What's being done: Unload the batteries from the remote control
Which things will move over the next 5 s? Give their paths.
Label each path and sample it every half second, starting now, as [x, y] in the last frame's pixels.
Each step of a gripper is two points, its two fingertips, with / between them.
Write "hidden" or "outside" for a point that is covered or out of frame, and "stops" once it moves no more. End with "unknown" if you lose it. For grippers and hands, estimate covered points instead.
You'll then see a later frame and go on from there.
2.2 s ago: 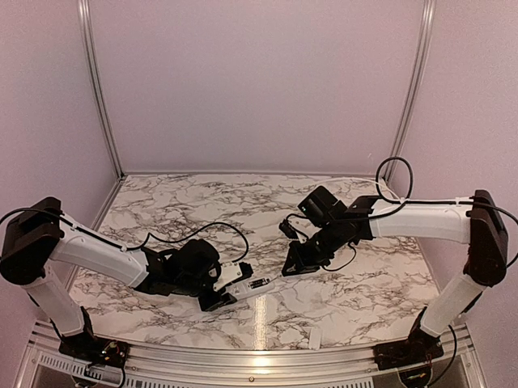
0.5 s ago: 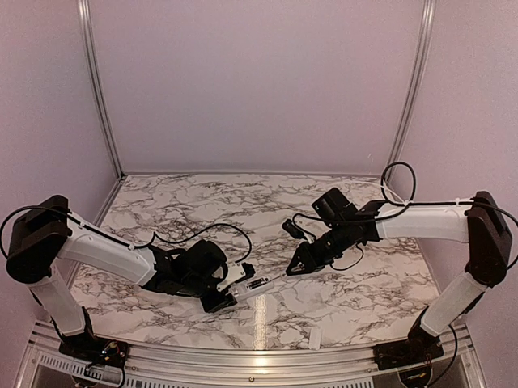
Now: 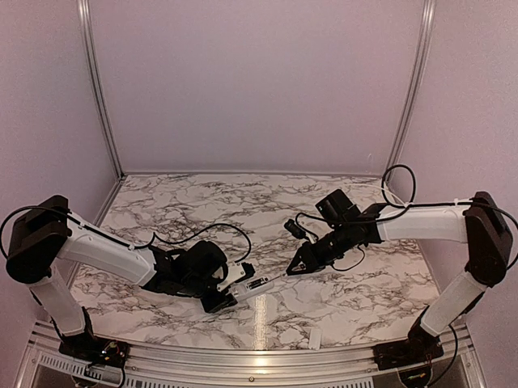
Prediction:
thin clear-handled screwdriver: [287, 273] [286, 273] [283, 272] [280, 271] [282, 241] [291, 229] [290, 242] [279, 260] [280, 259] [289, 258] [290, 258]
small black battery: [257, 282] [256, 282] [264, 268] [299, 216] hidden [299, 211] [299, 211] hidden [299, 211] hidden hidden
small black battery: [258, 285] [257, 285] [257, 284] [260, 276] [259, 276] [257, 276] [257, 277] [257, 276] [253, 275] [247, 273] hidden
robot's left gripper: [228, 288]/[235, 302] [228, 288]/[234, 302] [229, 285]/[236, 299] [232, 281]/[239, 295] [231, 280]/[239, 293] [226, 274]/[239, 296] [228, 272]/[243, 301] [228, 276]/[238, 299] [230, 284]/[241, 301] [238, 281]/[255, 296] [225, 267]/[245, 282]
robot's right gripper: [287, 273]/[289, 273] [286, 273]/[288, 272] [280, 272]/[281, 271] [276, 273]/[277, 273] [287, 236]/[289, 235] [304, 222]/[307, 222] [300, 235]/[302, 234] [277, 261]/[280, 260] [282, 258]/[285, 257] [293, 255]/[296, 255] [292, 254]/[295, 254]

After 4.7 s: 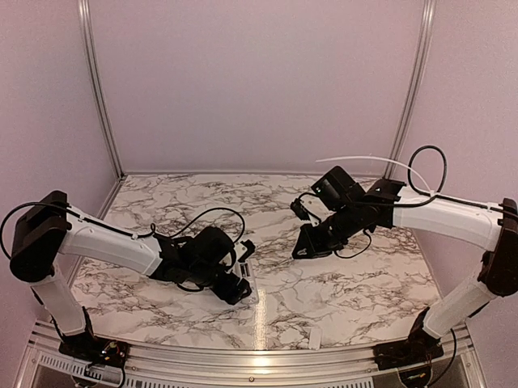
white remote control: [247, 282] [247, 283] hidden hidden [252, 280] [267, 272] [271, 272] stops
thin clear-handled screwdriver: [291, 259] [289, 257] [291, 253] [295, 251] [286, 251] [285, 249] [290, 252] [294, 256] stops
small black battery: [246, 270] hidden hidden hidden [257, 269] [272, 262] [276, 262] [279, 264] [281, 264] hidden hidden
robot's left gripper: [230, 276]/[249, 292] [228, 266]/[250, 279] [232, 278]/[257, 286] [237, 287]/[255, 294] [237, 287]/[251, 293] [251, 276]/[265, 282] [259, 278]/[272, 284] [260, 278]/[273, 283] [261, 276]/[274, 282] [259, 277]/[278, 285] [261, 278]/[278, 285]
robot's right gripper: [294, 255]/[297, 255] [291, 255]/[293, 254] [297, 248]/[300, 248] [298, 247]/[301, 247] [291, 250]/[293, 251] [286, 246]/[289, 248] [294, 251]/[297, 253] [297, 254]/[300, 256] stops

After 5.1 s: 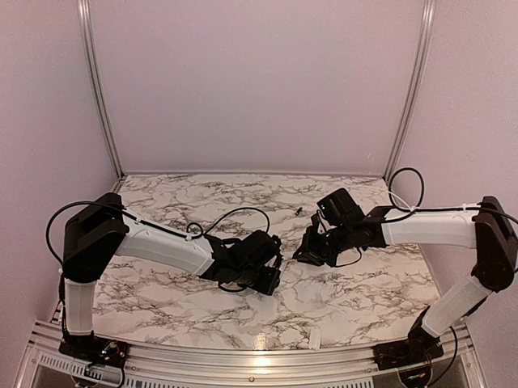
thin clear-handled screwdriver: [294, 258] [294, 258] [293, 258] [293, 258] [294, 260] [294, 263] [292, 261] [301, 245] [325, 230] [308, 234] [280, 240]
robot's left gripper: [262, 278]/[277, 284] [262, 278]/[277, 284] [262, 278]/[277, 284] [263, 278]/[277, 284] [263, 278]/[277, 284] [263, 278]/[277, 284] [264, 278]/[277, 283] [263, 276]/[282, 284] [249, 262]/[276, 273] [240, 236]/[256, 263] [259, 235]/[266, 258]
robot's right gripper: [295, 256]/[297, 258] [294, 257]/[296, 259] [294, 257]/[297, 259] [294, 258]/[297, 259] [294, 260]/[297, 261] [294, 262]/[296, 263] [294, 263]/[297, 263] [295, 243]/[298, 244] [328, 229]/[331, 229] [303, 236]/[306, 236] [274, 237]/[276, 237]

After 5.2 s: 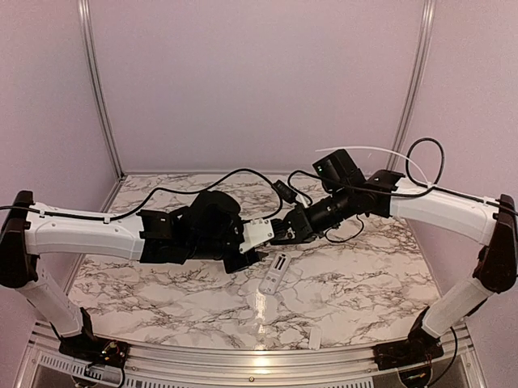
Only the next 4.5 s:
thin clear-handled screwdriver: [270, 242] [260, 245] [243, 255] hidden hidden [206, 270] stops
robot's left gripper: [261, 238]/[266, 255] [262, 245]/[263, 249] [232, 249]/[234, 251] [203, 260]/[206, 261] [204, 271]/[208, 272] [202, 270]/[213, 271] [186, 251]/[214, 254] [153, 192]/[188, 199] [92, 161]/[129, 161] [81, 165]/[117, 159]
robot's right gripper: [271, 242]/[273, 242] [267, 240]/[272, 240] [295, 215]/[308, 216] [317, 219]/[332, 220] [323, 222]/[340, 223] [326, 221]/[343, 222] [322, 209]/[351, 211] [332, 173]/[364, 176] [372, 150]/[402, 158] [384, 160]/[413, 169]

